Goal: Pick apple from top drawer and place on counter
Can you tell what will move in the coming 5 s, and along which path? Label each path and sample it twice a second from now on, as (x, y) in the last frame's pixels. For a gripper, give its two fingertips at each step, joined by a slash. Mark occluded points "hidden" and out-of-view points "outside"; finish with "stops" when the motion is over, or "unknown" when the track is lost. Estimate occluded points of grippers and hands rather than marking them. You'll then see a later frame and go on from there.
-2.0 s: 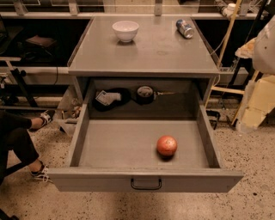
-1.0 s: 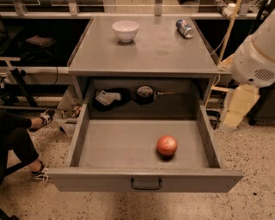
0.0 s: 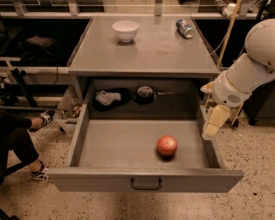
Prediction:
red apple: (167, 146) (167, 146) (167, 146) (167, 146) (167, 145) (166, 144) (164, 140) (155, 117) (149, 98) (142, 80) (146, 71)
robot gripper: (207, 137)/(202, 89) (191, 150)/(185, 108) (176, 160)/(173, 120) (167, 163)/(165, 127) (163, 159)/(161, 132) (159, 155)/(158, 134) (156, 150)/(156, 130) (148, 126)/(146, 108) (140, 107)/(139, 90) (132, 89)/(133, 71) (135, 78)/(138, 63)

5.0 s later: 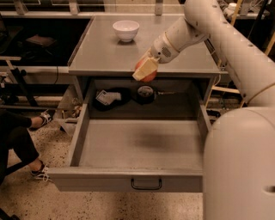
red apple: (146, 71) (154, 55) (167, 35) (166, 52) (166, 57) stops
robot gripper: (135, 78)/(138, 63) (144, 60)/(148, 47) (154, 38)/(160, 27) (155, 53)/(160, 43) (155, 58)/(160, 48) (156, 58)/(161, 48) (156, 58)/(161, 48) (153, 60)/(162, 45) (149, 61)/(164, 40) (170, 37)/(183, 17) (185, 36)/(195, 16)

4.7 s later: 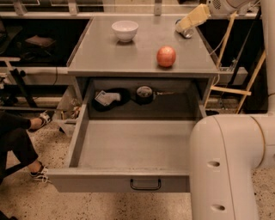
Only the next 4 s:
robot gripper: (177, 29)/(189, 9) (188, 40)/(198, 19) (199, 50)/(207, 28) (188, 44)/(198, 21) (184, 35)/(195, 9) (189, 39)/(199, 15) (193, 29)/(203, 21) (195, 18)/(205, 26) outside

